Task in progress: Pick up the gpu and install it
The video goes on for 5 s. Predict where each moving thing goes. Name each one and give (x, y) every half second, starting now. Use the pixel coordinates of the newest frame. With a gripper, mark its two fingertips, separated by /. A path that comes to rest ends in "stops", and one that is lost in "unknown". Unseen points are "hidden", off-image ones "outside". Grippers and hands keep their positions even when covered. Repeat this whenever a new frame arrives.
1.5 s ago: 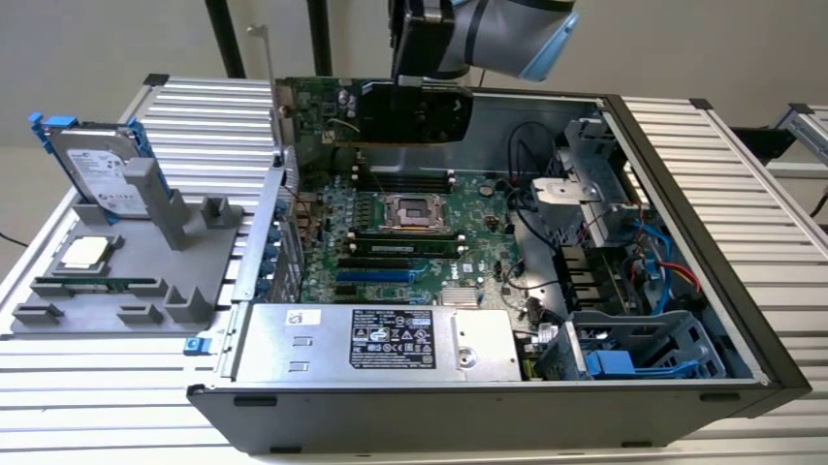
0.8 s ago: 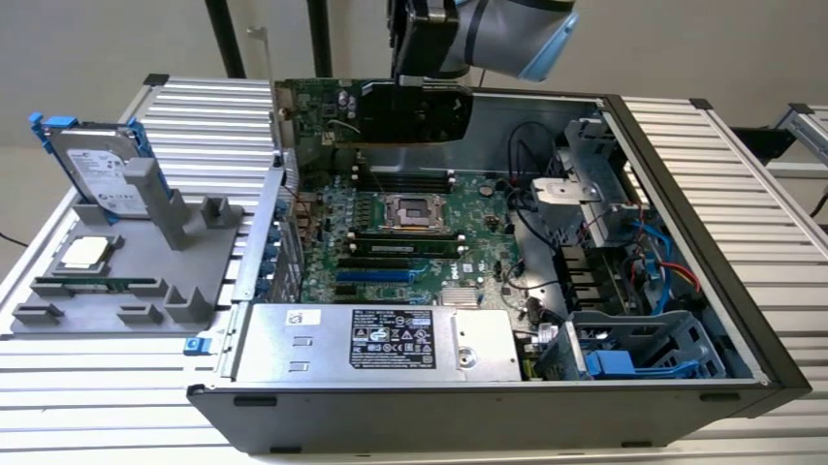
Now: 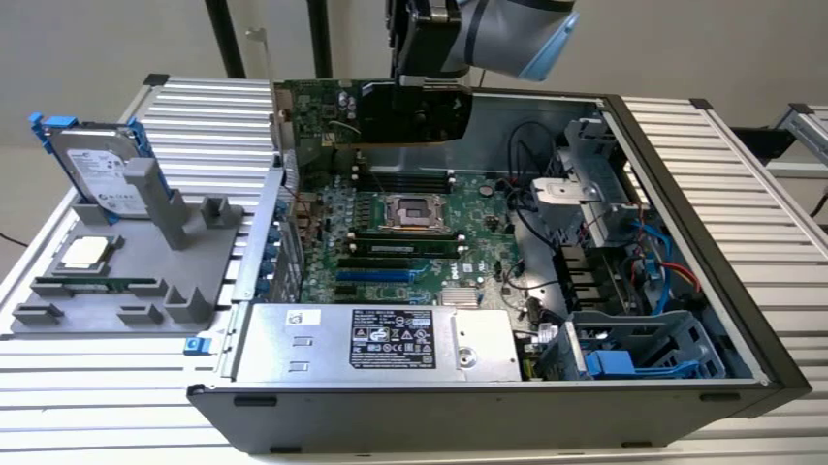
graphics card with black cooler: (370, 112) (370, 112) (372, 114) (376, 119) (379, 123) (383, 127) (390, 130) (397, 131) (406, 132) (413, 133) (415, 134)
gripper: (403, 102)/(403, 102) (403, 102)/(403, 102) (403, 103)/(403, 103) (407, 107)/(407, 107) (412, 113)/(412, 113) (413, 118)/(413, 118) (418, 122)/(418, 122) (425, 124)/(425, 124) (433, 126)/(433, 126) (441, 126)/(441, 126) (443, 127)/(443, 127)

